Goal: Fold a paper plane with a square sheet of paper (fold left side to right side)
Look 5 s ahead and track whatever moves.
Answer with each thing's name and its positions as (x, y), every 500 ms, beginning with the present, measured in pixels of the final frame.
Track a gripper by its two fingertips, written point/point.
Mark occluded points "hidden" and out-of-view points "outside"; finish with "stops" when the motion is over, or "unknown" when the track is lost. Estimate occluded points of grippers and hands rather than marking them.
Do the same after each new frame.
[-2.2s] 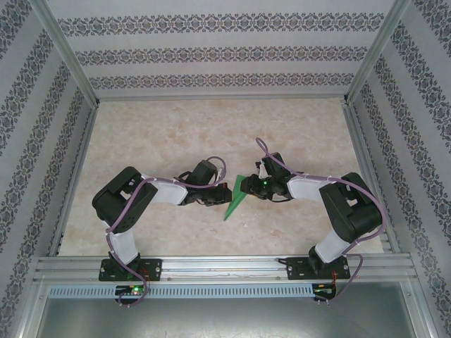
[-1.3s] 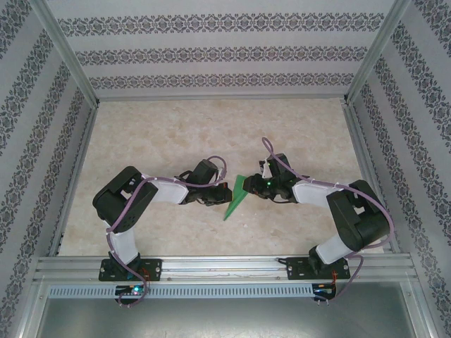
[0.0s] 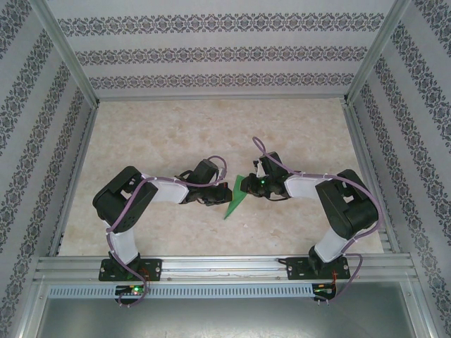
robot's left gripper: (232, 199)/(232, 199) (230, 198)/(231, 198) (229, 193)/(229, 193) (235, 202)/(235, 202) (234, 204)/(234, 204) (231, 207)/(231, 207) stops
robot's right gripper: (241, 188)/(244, 190) (244, 190)/(244, 190) (243, 190)/(243, 190) (243, 190)/(243, 190) (243, 191)/(243, 191) (243, 191)/(243, 191) (243, 191)/(243, 191) (238, 193)/(238, 193) (236, 197)/(236, 197) (241, 193)/(241, 193) (248, 187)/(248, 187)

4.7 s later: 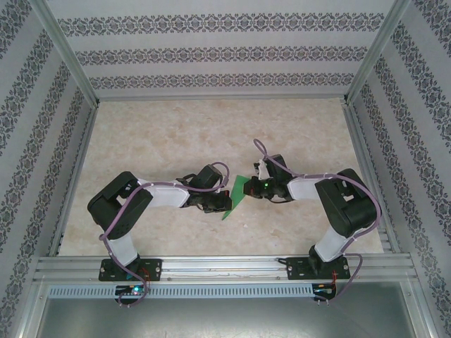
robot's left gripper: (230, 208)/(230, 208) (230, 208)/(230, 208) (229, 208)/(229, 208) (229, 208)/(229, 208) (229, 208)/(229, 208) (232, 202)/(232, 202) (231, 209)/(231, 209) (230, 212)/(230, 212) (229, 214)/(229, 214) (228, 215)/(228, 215) (224, 219)/(224, 219)
robot's right gripper: (244, 190)/(244, 190) (251, 184)/(251, 184) (262, 174)/(262, 174) (243, 184)/(243, 184) (236, 196)/(236, 196) stops

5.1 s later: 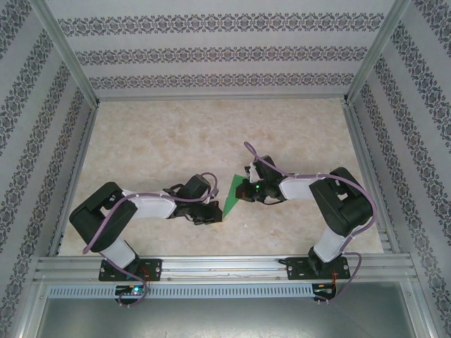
robot's left gripper: (222, 220)/(222, 220) (223, 215)/(223, 215) (234, 208)/(234, 208) (230, 213)/(230, 213) (219, 223)/(219, 223) (215, 212)/(217, 212) (189, 185)/(198, 185) (177, 189)/(188, 187) (175, 190)/(186, 188) (174, 190)/(185, 188) (165, 183)/(179, 180)
robot's right gripper: (236, 197)/(236, 197) (236, 197)/(236, 197) (236, 197)/(236, 197) (236, 197)/(236, 197) (235, 196)/(235, 196) (235, 190)/(240, 191) (242, 188)/(256, 190) (232, 184)/(247, 186) (237, 188)/(246, 189) (246, 185)/(246, 185) (243, 172)/(243, 172)

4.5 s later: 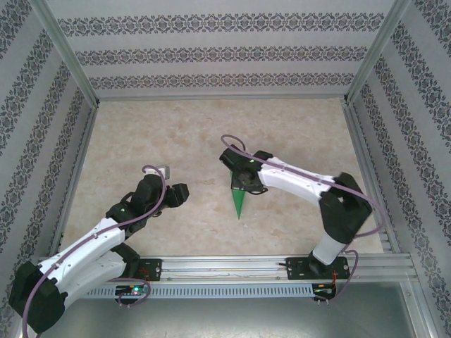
green paper plane: (237, 189) (230, 185) (222, 182) (221, 187) (224, 189) stops
robot's left gripper: (174, 190)/(185, 188) (165, 182)/(179, 180) (162, 182)/(176, 178) (161, 182)/(175, 178) (162, 182)/(176, 179) (160, 183)/(176, 179) (154, 183)/(171, 180) (153, 185)/(170, 182) stops
robot's right gripper: (246, 184)/(246, 184) (243, 172)/(243, 172) (228, 178)/(228, 178) (227, 186)/(227, 186) (229, 187)/(231, 188) (235, 184)/(242, 186) (223, 192)/(237, 192) (218, 196)/(232, 195) (222, 196)/(229, 196) (224, 199)/(228, 199) (224, 199)/(224, 199)

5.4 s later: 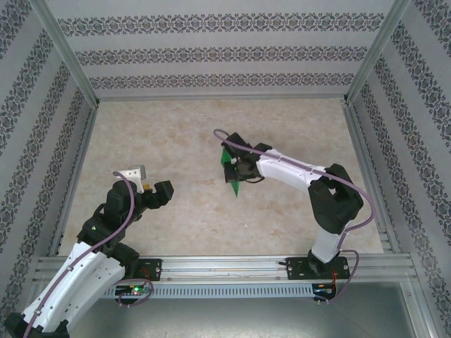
green paper plane: (231, 165) (247, 146) (249, 149) (248, 150) stops
robot's left gripper: (150, 186)/(169, 183) (159, 184)/(180, 186) (160, 185)/(180, 187) (160, 184)/(180, 187) (159, 185)/(180, 187) (156, 185)/(178, 185) stops
robot's right gripper: (233, 176)/(233, 176) (249, 155)/(249, 155) (251, 159)/(251, 159) (250, 160)/(250, 160) (248, 160)/(253, 159) (247, 160)/(256, 160) (248, 159)/(256, 160) (248, 160)/(256, 160) (248, 159)/(257, 159) (248, 159)/(257, 160) (245, 155)/(261, 155)

